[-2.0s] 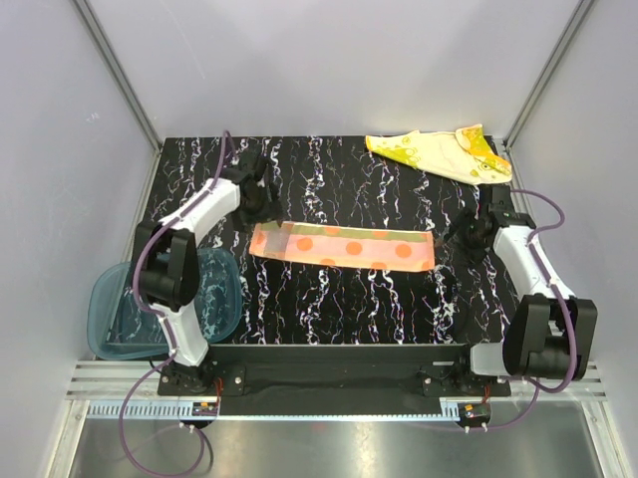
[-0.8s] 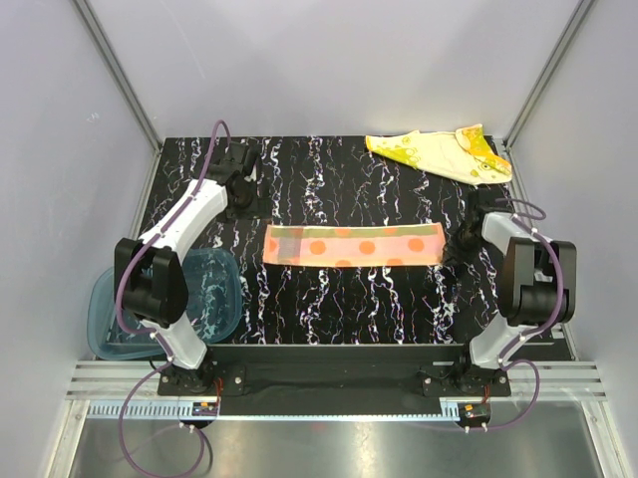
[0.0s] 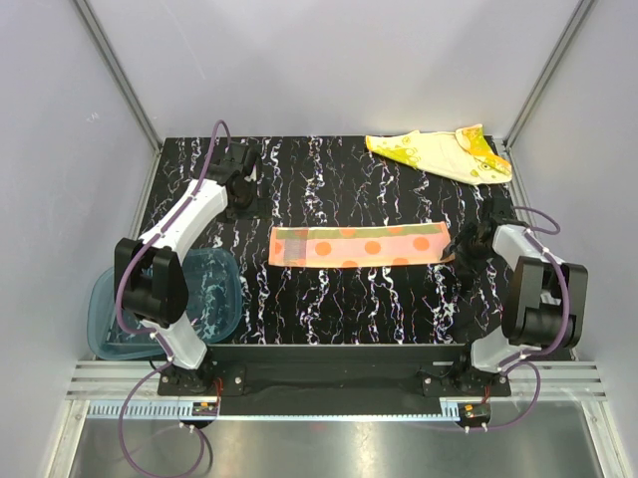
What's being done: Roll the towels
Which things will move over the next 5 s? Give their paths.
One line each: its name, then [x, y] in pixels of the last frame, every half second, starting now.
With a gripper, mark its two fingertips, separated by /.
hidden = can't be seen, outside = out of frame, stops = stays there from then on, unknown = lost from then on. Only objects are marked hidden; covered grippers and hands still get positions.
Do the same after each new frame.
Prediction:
orange and blue polka-dot towel: [361, 246] [361, 246] [375, 248] [379, 249] [357, 248] [350, 249] stops
robot's left gripper: [234, 221]/[265, 220] [234, 221]/[265, 220] [234, 222]/[265, 220] [231, 224]/[264, 223] [213, 220]/[246, 219] [208, 221]/[242, 220] [207, 222]/[240, 220] [206, 222]/[239, 221] [230, 225]/[259, 225] [289, 233]/[312, 235] [301, 230]/[322, 231]
robot's right gripper: [443, 259]/[458, 272] [441, 254]/[454, 267] [460, 259]/[460, 259] [462, 236]/[462, 236] [376, 215]/[376, 215] [339, 225]/[339, 225] [319, 243]/[319, 243] [293, 263]/[315, 257] [325, 222]/[354, 222] [376, 258]/[395, 260] [382, 261]/[396, 263]

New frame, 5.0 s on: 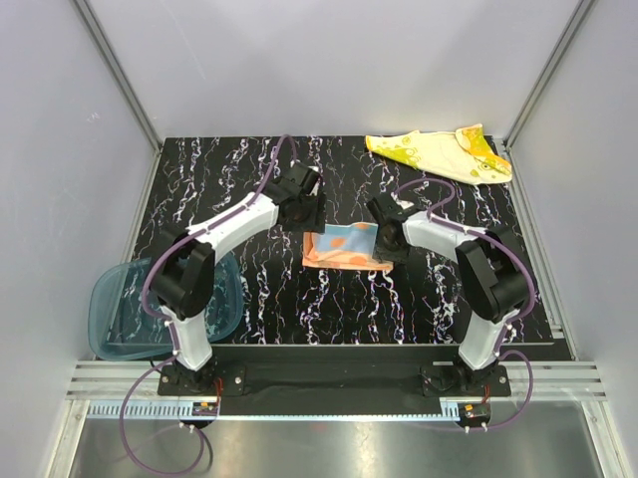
orange and blue polka-dot towel: [347, 247] [347, 247] [347, 247] [345, 248] [347, 254] [347, 254] [346, 257] [343, 261] [344, 261] [345, 262] [349, 272]
robot's left gripper: [302, 230]/[322, 231] [309, 241]/[322, 242] [315, 241]/[316, 241] [306, 241]/[308, 241] [284, 231]/[307, 232] [301, 247]/[322, 247] [294, 258]/[313, 257] [284, 256]/[302, 256] [286, 248]/[308, 249] [285, 274]/[307, 277] [286, 273]/[308, 276]
robot's right gripper: [382, 261]/[395, 263] [382, 261]/[394, 264] [381, 261]/[393, 264] [380, 262]/[393, 265] [381, 264]/[405, 269] [375, 262]/[375, 262] [380, 284]/[380, 284] [380, 281]/[395, 285] [384, 249]/[397, 252] [391, 263]/[393, 264] [391, 282]/[398, 285]

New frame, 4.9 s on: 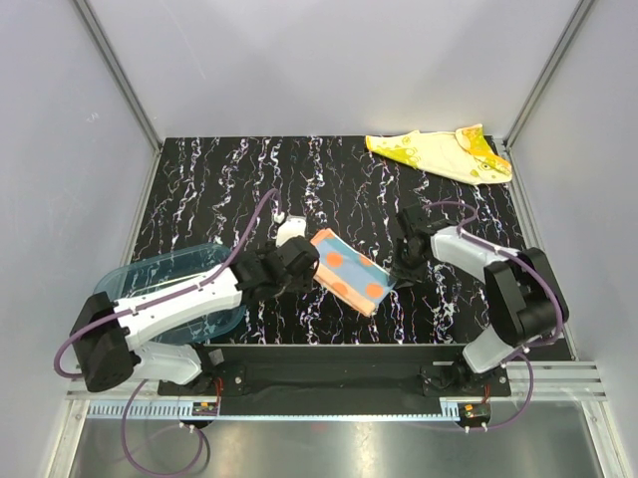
orange and blue polka-dot towel: [349, 272] [346, 272] [345, 273] [344, 272] [344, 273] [345, 273] [343, 272] [340, 270] [339, 272] [340, 277] [337, 278]
robot's left gripper: [285, 274]/[307, 277] [316, 278]/[337, 289] [339, 269]/[368, 289] [357, 290]/[377, 311] [360, 299]/[378, 321] [361, 303]/[374, 318] [362, 307]/[362, 307] [352, 305]/[353, 305] [349, 306]/[349, 307] [350, 311]/[350, 312] [352, 310]/[353, 310]
robot's right gripper: [390, 283]/[396, 285] [386, 268]/[386, 268] [386, 287]/[386, 287] [407, 254]/[416, 258] [415, 262]/[425, 266] [416, 265]/[426, 269] [390, 271]/[405, 279] [374, 290]/[387, 300] [375, 292]/[375, 292] [384, 271]/[397, 278] [396, 254]/[412, 261]

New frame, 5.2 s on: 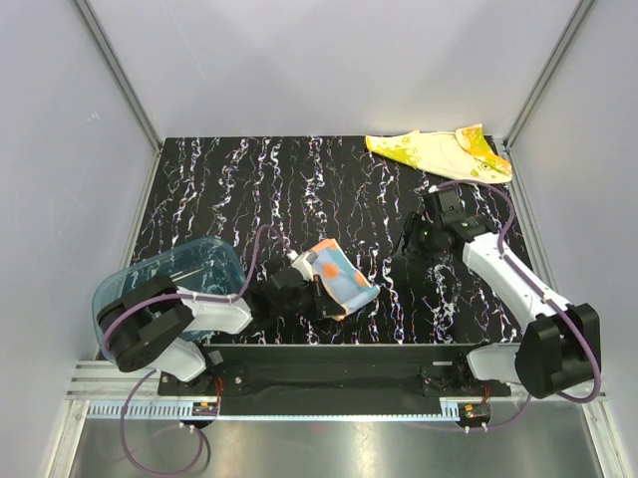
orange and blue polka-dot towel: [336, 279] [333, 272] [332, 270] [331, 268] [331, 266] [331, 266] [330, 265] [329, 265] stops
robot's left gripper: [344, 310]/[345, 310] [337, 305]/[337, 304] [338, 303]/[338, 302] [337, 302]/[337, 301] [334, 299]/[334, 298] [334, 298]/[334, 298] [334, 298]/[334, 298] [315, 294]/[327, 288] [329, 286]/[340, 291] [343, 293]/[352, 298] [331, 288]/[339, 292]
robot's right gripper: [392, 255]/[407, 261] [377, 267]/[383, 269] [353, 289]/[354, 289] [350, 288]/[350, 288] [354, 286]/[354, 286] [354, 277]/[354, 277] [358, 288]/[358, 288] [354, 287]/[354, 287] stops

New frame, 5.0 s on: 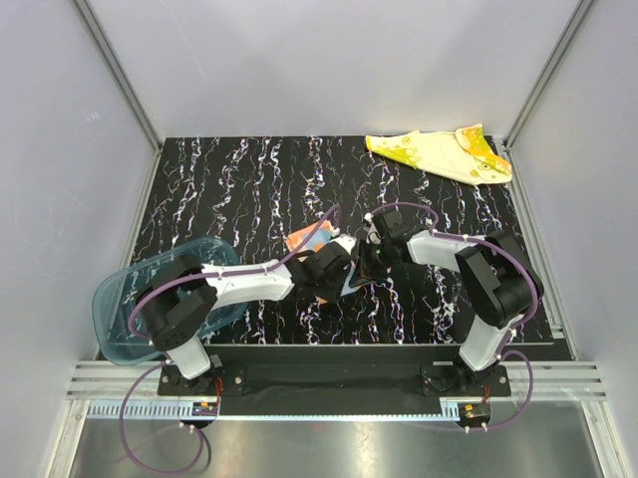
orange and blue polka-dot towel: [326, 262] [324, 261] [318, 261] [311, 263] [308, 268] [309, 274] [329, 296] [327, 300] [323, 305] stops
robot's left gripper: [331, 288]/[339, 292] [321, 288]/[329, 291] [317, 289]/[327, 293] [321, 297]/[334, 304] [325, 300]/[331, 303] [330, 307]/[332, 308] [346, 328]/[347, 328] [345, 326]/[346, 326] [337, 331]/[338, 330] stops
robot's right gripper: [352, 285]/[352, 285] [350, 284]/[350, 284] [347, 280]/[347, 280] [345, 276]/[345, 276] [348, 275]/[348, 275] [364, 269]/[365, 269] [379, 253]/[390, 256] [373, 273]/[385, 279] [357, 299]/[369, 304] [347, 309]/[359, 314] [340, 309]/[351, 314]

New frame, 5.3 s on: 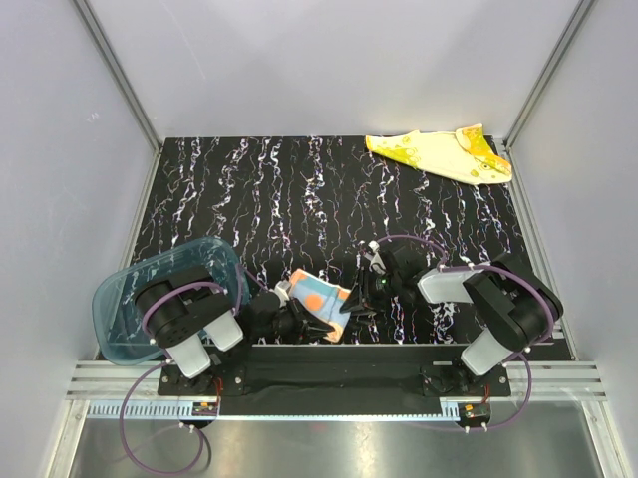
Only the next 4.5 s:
orange and blue polka-dot towel: [318, 305] [320, 302] [328, 301] [333, 301] [333, 301] [332, 301] [331, 301] [330, 302] [327, 310] [334, 308]
robot's left gripper: [332, 329]/[333, 327] [333, 320]/[341, 314] [324, 308]/[339, 310] [345, 317]/[359, 324] [347, 323]/[360, 331] [342, 326]/[355, 333] [345, 329]/[346, 329] [343, 332]/[345, 333] [340, 338]/[341, 339] [346, 328]/[347, 328]
robot's right gripper: [341, 310]/[345, 312] [347, 308]/[349, 308] [353, 308]/[356, 309] [356, 310]/[359, 311] [356, 311]/[359, 311] [355, 311]/[357, 311] [356, 311]/[358, 311] [366, 304]/[371, 306] [372, 301]/[379, 303] [374, 287]/[387, 290]

